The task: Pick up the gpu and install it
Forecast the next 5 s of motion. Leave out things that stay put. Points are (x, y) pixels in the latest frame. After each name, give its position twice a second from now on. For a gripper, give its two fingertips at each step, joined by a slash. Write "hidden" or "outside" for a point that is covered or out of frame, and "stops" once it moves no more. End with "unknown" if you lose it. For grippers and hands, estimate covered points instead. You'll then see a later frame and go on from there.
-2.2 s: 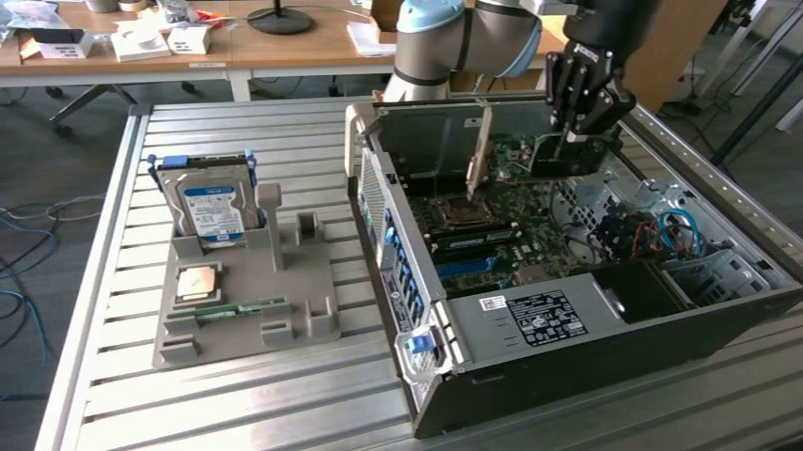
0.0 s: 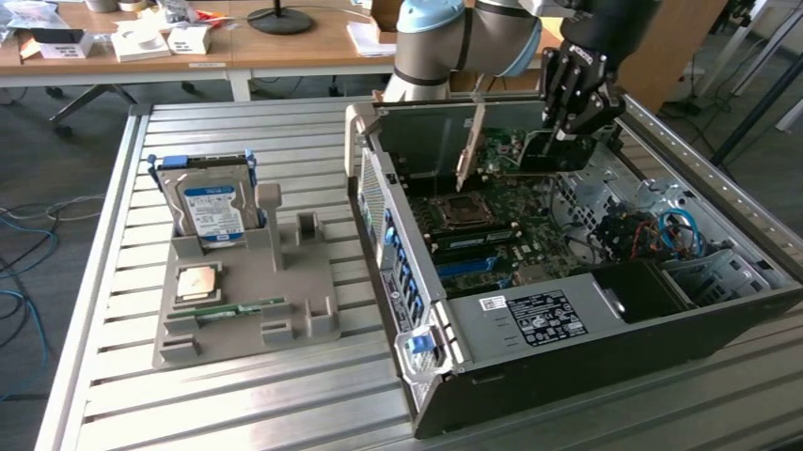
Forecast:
graphics card: (528, 152) (527, 155) (526, 158) (525, 161) (523, 165) (522, 167) (521, 169) (519, 172) (517, 177) (514, 182) (513, 185)
gripper: (546, 142)/(552, 150) (544, 142)/(550, 150) (544, 144)/(550, 153) (542, 150)/(548, 158) (541, 156)/(547, 165) (540, 157)/(547, 166) (540, 158)/(546, 166) (538, 162)/(544, 170) (535, 167)/(541, 176) (532, 173)/(538, 182) (530, 176)/(536, 185)

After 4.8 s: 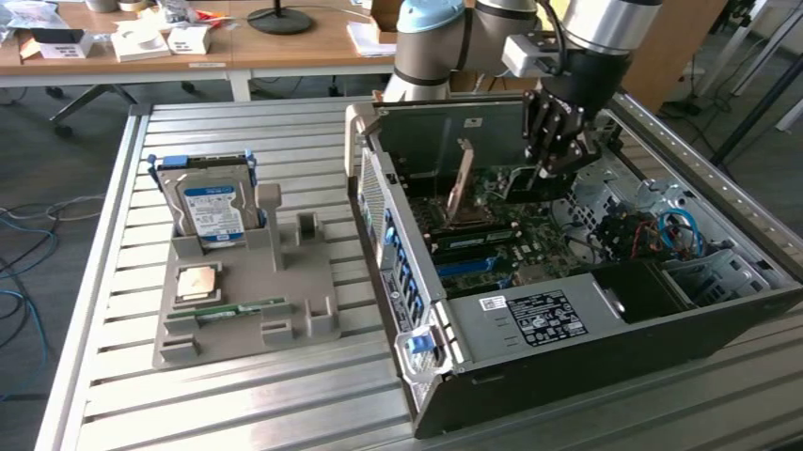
graphics card: (513, 185) (512, 186) (510, 189) (507, 194) (506, 197) (505, 199) (505, 201) (504, 203) stops
gripper: (530, 176)/(536, 185) (530, 176)/(536, 185) (528, 181)/(534, 190) (525, 186)/(531, 195) (523, 189)/(529, 198) (523, 191)/(529, 199) (522, 193)/(529, 202) stops

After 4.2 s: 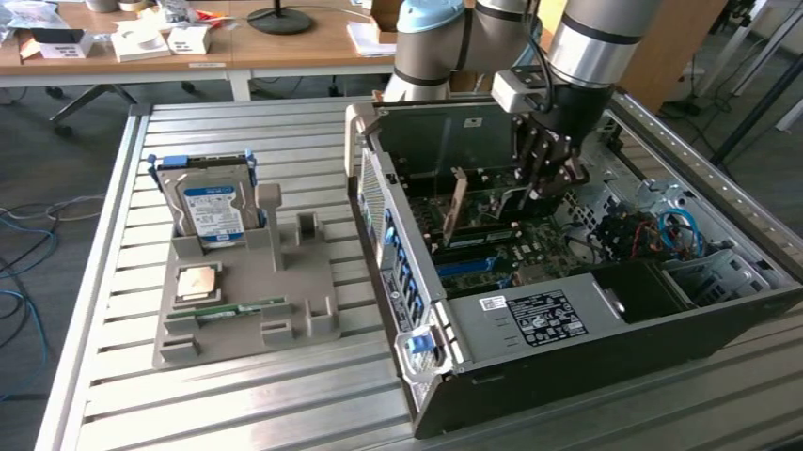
graphics card: (504, 205) (503, 207) (502, 208) (500, 210) (499, 211) (499, 213) (499, 214) (498, 216) stops
gripper: (522, 196)/(528, 205) (520, 197)/(526, 206) (520, 198)/(526, 207) (521, 200)/(526, 210) (519, 202)/(525, 211) (519, 204)/(525, 213) (520, 207)/(525, 217) stops

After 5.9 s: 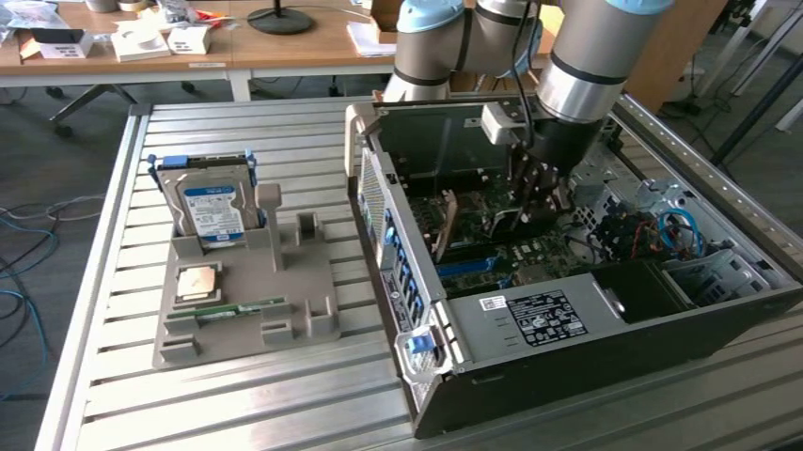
graphics card: (494, 225) (493, 227) (492, 229) (486, 230) (486, 231) (486, 232) (486, 233) (484, 234) (479, 236) stops
gripper: (515, 217)/(520, 227) (513, 221)/(518, 230) (512, 221)/(517, 230) (506, 222)/(511, 232) (505, 222)/(511, 232) (507, 225)/(512, 235) (507, 226)/(512, 236) (504, 227)/(509, 237) (499, 228)/(504, 238) stops

